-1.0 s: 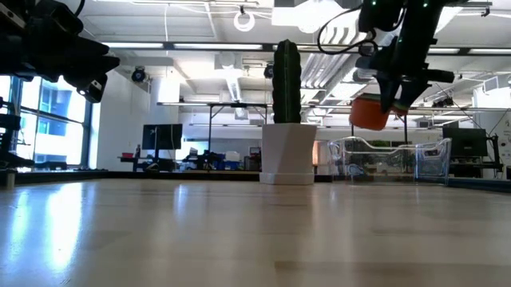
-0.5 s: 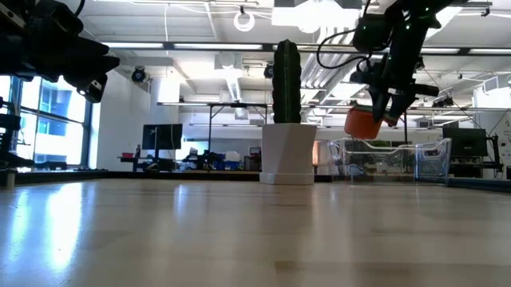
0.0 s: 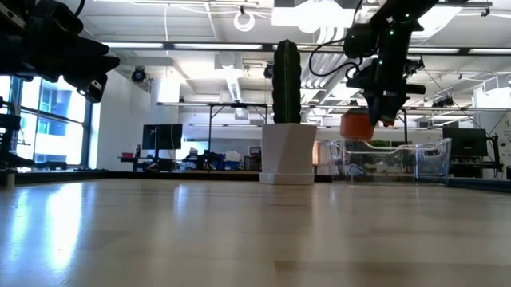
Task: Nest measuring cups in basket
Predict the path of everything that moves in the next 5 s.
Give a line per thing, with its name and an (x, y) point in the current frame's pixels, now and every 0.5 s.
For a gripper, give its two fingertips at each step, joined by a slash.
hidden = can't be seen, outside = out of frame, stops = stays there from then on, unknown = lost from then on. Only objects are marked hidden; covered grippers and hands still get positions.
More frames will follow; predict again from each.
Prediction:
stacked orange and green measuring cups: (362, 125) (360, 137) (362, 151) (362, 160) (362, 164) (363, 167) stops
robot's right gripper: (373, 125)/(382, 125) (378, 134)/(383, 133) (379, 146)/(385, 145) (376, 157)/(382, 155) (375, 160)/(382, 158) (374, 160)/(383, 158) (374, 160)/(385, 157) (358, 139)/(370, 138) (330, 108)/(343, 112) (355, 83)/(361, 95) (372, 66)/(369, 82)

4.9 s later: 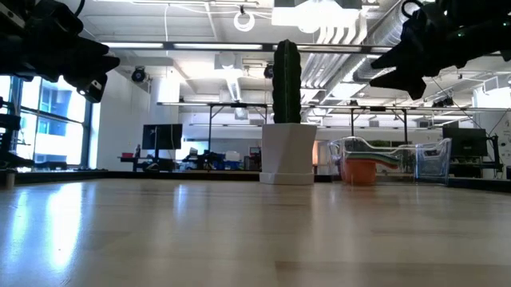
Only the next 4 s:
robot's right gripper: (368, 68)/(368, 84) (380, 57)/(374, 76) (394, 57)/(385, 77) (402, 64)/(392, 82) (405, 73)/(393, 91) stops

